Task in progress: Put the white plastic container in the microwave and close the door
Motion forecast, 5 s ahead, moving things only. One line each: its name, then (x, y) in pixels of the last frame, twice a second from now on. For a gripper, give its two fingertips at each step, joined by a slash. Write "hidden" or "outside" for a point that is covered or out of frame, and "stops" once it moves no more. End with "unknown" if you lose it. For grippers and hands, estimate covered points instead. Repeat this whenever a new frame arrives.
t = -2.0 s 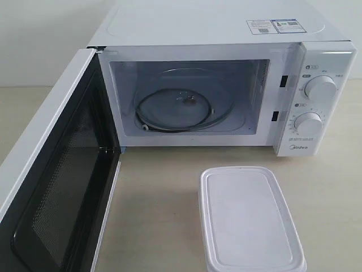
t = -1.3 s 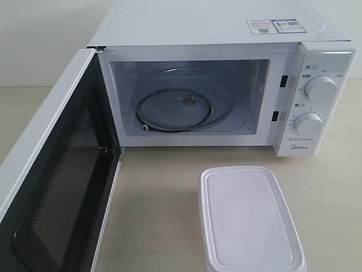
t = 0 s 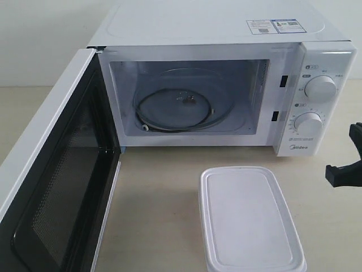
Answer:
white plastic container: (249, 222) (249, 222) (249, 222) (249, 222) (249, 222) (249, 222) (244, 223) (216, 224) (200, 223) stops
robot's right gripper: (355, 129)/(355, 129) (356, 125)/(356, 125) (358, 125)/(359, 125) (359, 132)/(360, 132) (321, 147)/(322, 147) (301, 177)/(301, 177) (291, 218)/(291, 218) (262, 237)/(262, 237) (250, 222)/(250, 222) (246, 244)/(246, 244) (257, 245)/(257, 245)

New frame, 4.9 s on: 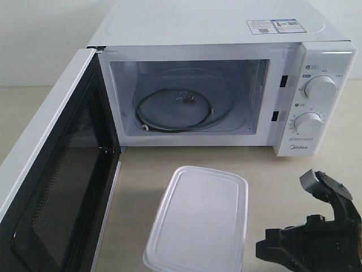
white plastic container: (199, 222) (199, 222) (199, 222) (199, 222) (198, 222) (196, 222) (194, 222) (189, 220) (188, 199) (184, 175) (183, 146)
robot's right gripper: (257, 252)/(257, 252) (260, 231)/(263, 232) (243, 218)/(266, 237) (240, 212)/(266, 232) (220, 228)/(247, 247) (225, 222)/(239, 233) (232, 225)/(236, 229) (227, 222)/(231, 224) (226, 201)/(230, 204) (220, 182)/(223, 186) (213, 159)/(216, 164)

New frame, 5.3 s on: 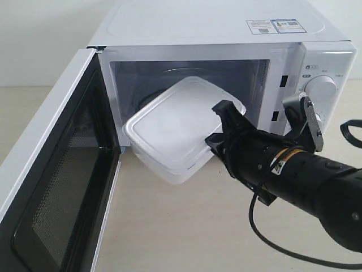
white plastic container: (183, 129) (191, 124) (179, 100) (183, 91) (183, 90) (182, 92) (181, 95) (180, 100) stops
robot's right gripper: (209, 139)/(212, 144) (210, 134)/(212, 139) (190, 108)/(191, 113) (194, 93)/(195, 98) (193, 97)/(194, 102) (192, 98)/(194, 103) (190, 98)/(192, 102) (189, 85)/(195, 111) (186, 87)/(193, 113) (198, 99)/(207, 125) (186, 116)/(202, 139)

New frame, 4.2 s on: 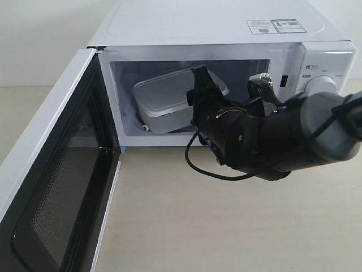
robot's right gripper: (192, 92)/(200, 118) (193, 107)/(205, 133) (178, 128)/(200, 145) (175, 144)/(175, 144) (153, 142)/(153, 142) (164, 116)/(164, 116) (168, 115)/(168, 115) (213, 120)/(213, 120) (230, 121)/(230, 121) (230, 129)/(230, 129) (225, 111)/(225, 111)

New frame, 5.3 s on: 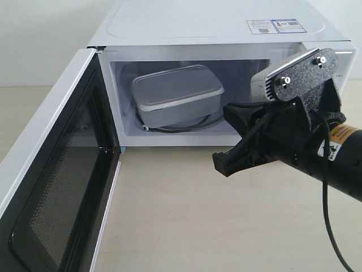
robot's right gripper: (225, 110)/(225, 110) (225, 110)/(225, 110) (225, 105)/(225, 105) (225, 100)/(225, 100) (225, 100)/(226, 99) (308, 60)/(308, 60) outside outside outside stops

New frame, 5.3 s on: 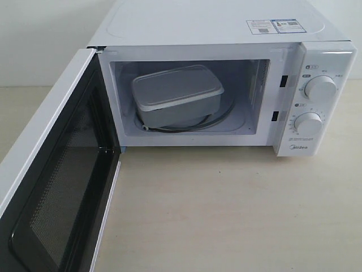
microwave door: (60, 182) (60, 182) (60, 182) (60, 182) (80, 187) (119, 188) (139, 186) (168, 173) (185, 159) (193, 145) (198, 132)
robot's left gripper: outside outside outside outside (23, 163)/(24, 164) (70, 144)/(71, 144) (96, 133)/(97, 133) (131, 122)/(132, 122) (139, 118)/(140, 119) (147, 93)/(148, 93) (175, 86)/(176, 86)

